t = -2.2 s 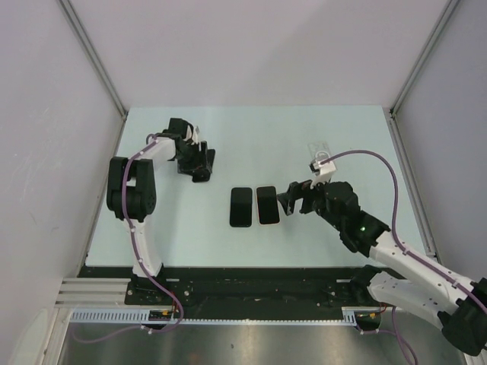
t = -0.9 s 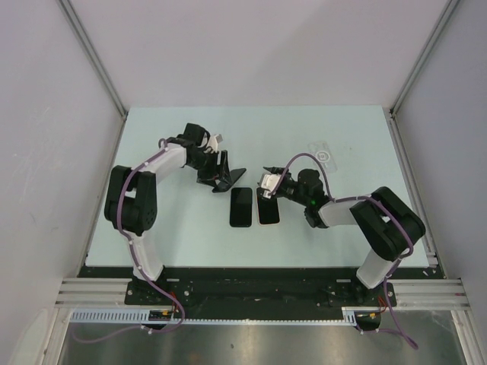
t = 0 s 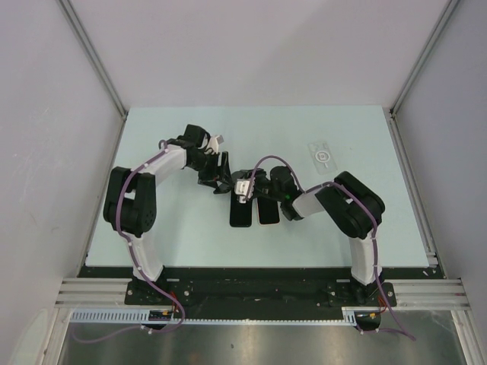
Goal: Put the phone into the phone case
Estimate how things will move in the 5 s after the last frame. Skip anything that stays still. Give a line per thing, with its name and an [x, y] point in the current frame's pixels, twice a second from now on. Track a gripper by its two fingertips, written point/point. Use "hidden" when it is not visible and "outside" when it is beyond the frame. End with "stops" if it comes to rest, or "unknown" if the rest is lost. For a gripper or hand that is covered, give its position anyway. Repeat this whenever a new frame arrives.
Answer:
black phone: [232, 181] [231, 178] [233, 171] [253, 160] [284, 192] [297, 207] [301, 209] stops
robot's left gripper: [220, 187]/[233, 185] [219, 182]/[233, 181] [208, 167]/[229, 166] [192, 155]/[216, 155] [195, 161]/[217, 161] [196, 161]/[219, 161] [198, 162]/[220, 162] [202, 164]/[223, 164] [206, 164]/[226, 164] stops
robot's right gripper: [239, 182]/[241, 171] [237, 177]/[237, 177] [239, 169]/[239, 169] [268, 158]/[268, 158] [298, 199]/[298, 198] [300, 212]/[301, 212] [306, 209]/[313, 211] [313, 182]/[335, 185] [319, 158]/[342, 157] [315, 157]/[337, 154] [315, 162]/[335, 159]

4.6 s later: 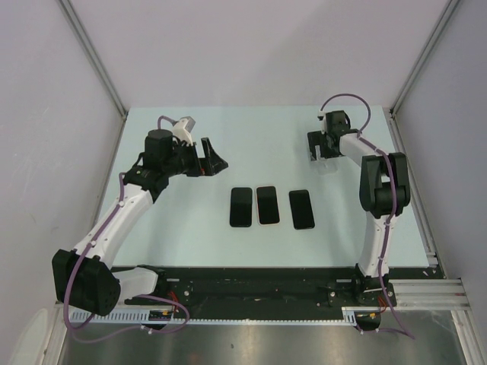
clear phone case: [323, 157] [323, 157] [312, 159] [284, 166] [256, 177] [238, 183] [232, 185] [203, 182] [191, 202] [204, 211] [205, 211]
robot's left gripper: [207, 164]/[227, 164] [208, 164]/[227, 164] [209, 163]/[228, 163] [214, 166]/[231, 165] [224, 171]/[236, 169] [229, 171]/[236, 170] [236, 175]/[236, 175] [206, 171]/[206, 171] [195, 192]/[195, 192] [208, 198]/[215, 198] [204, 188]/[228, 187]
robot's right gripper: [315, 159]/[337, 155] [316, 162]/[334, 160] [306, 168]/[323, 168] [266, 175]/[279, 175] [238, 188]/[249, 187] [234, 186]/[243, 185] [234, 190]/[248, 189] [252, 190]/[274, 186] [285, 191]/[311, 191] [295, 193]/[322, 194] [294, 201]/[319, 200]

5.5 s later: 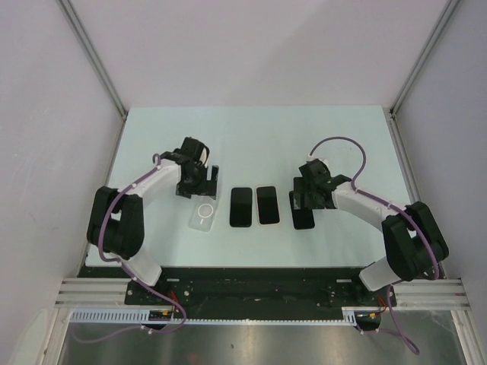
black phone: [301, 209] [301, 209] [302, 209] [303, 209] [315, 209] [335, 205] [346, 207] [356, 208] [330, 206] [312, 208] [310, 210]
clear phone case: [205, 211] [205, 211] [205, 211] [205, 211] [209, 212] [230, 202] [291, 202] [306, 214] stops
robot's left gripper: [192, 197]/[214, 197] [190, 200]/[212, 202] [188, 200]/[208, 201] [190, 204]/[207, 204] [200, 207]/[200, 207] [221, 198]/[221, 198] [284, 197]/[284, 197] [299, 208]/[300, 208] [285, 203]/[307, 205] [232, 175]/[256, 177] [221, 182]/[245, 188]
robot's right gripper: [300, 206]/[324, 206] [294, 207]/[317, 207] [292, 207]/[314, 205] [294, 206]/[312, 205] [305, 205]/[323, 206] [326, 199]/[345, 203] [339, 198]/[357, 206] [349, 199]/[367, 208] [325, 196]/[343, 203] [301, 199]/[320, 203] [301, 200]/[320, 205]

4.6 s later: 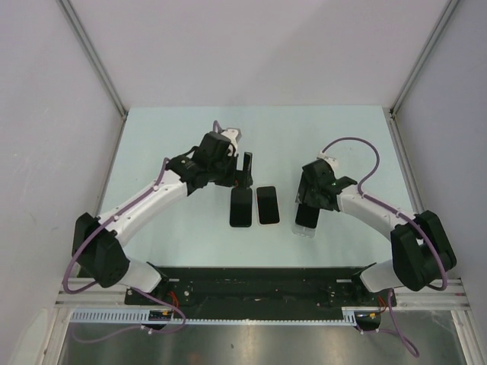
robot's left gripper: [227, 177]/[251, 182] [221, 181]/[245, 188] stops

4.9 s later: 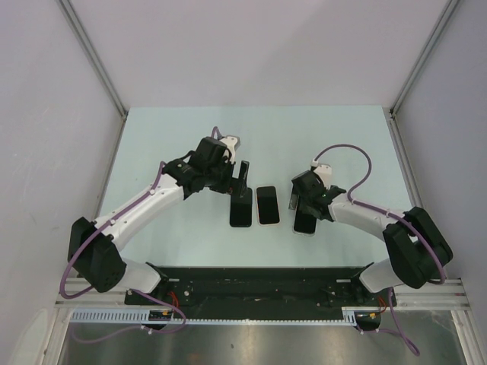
robot's left gripper: [222, 184]/[245, 190] [240, 192]/[259, 198] [275, 194]/[293, 200] [282, 202]/[297, 206] [284, 208]/[298, 210] [291, 205]/[303, 206] [295, 205]/[302, 205] stops
robot's right gripper: [297, 204]/[321, 208] [310, 201]/[326, 206] [314, 210]/[323, 215] [315, 211]/[318, 213] [314, 210]/[315, 211] [317, 208]/[326, 214] [312, 205]/[322, 213] [307, 199]/[316, 208] [304, 196]/[310, 205] [307, 200]/[310, 204] [308, 201]/[309, 203]

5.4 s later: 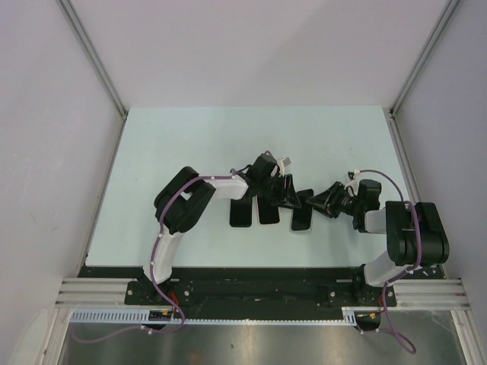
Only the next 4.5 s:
black phone: [302, 210] [302, 210] [302, 212] [304, 208] [297, 196] [291, 211] [289, 214] [288, 217] [288, 219] [287, 222]
clear phone case: [302, 211] [302, 211] [302, 212] [304, 208] [297, 196] [291, 211] [289, 214] [288, 217] [288, 219] [287, 222]
robot's left gripper: [294, 208]/[301, 207] [293, 208]/[302, 207] [294, 209]/[302, 208] [286, 206]/[299, 206] [276, 195]/[288, 199] [276, 194]/[283, 200] [277, 194]/[281, 198] [278, 194]/[282, 197] [277, 199]/[280, 201] [278, 204]/[278, 204]
robot's right gripper: [306, 199]/[309, 203] [308, 201]/[308, 201] [305, 202]/[308, 206] [307, 202]/[308, 203] [301, 188]/[301, 188] [294, 203]/[294, 203] [293, 208]/[294, 207] [291, 211]/[291, 210] [290, 212]/[290, 211] [286, 207]/[287, 206]

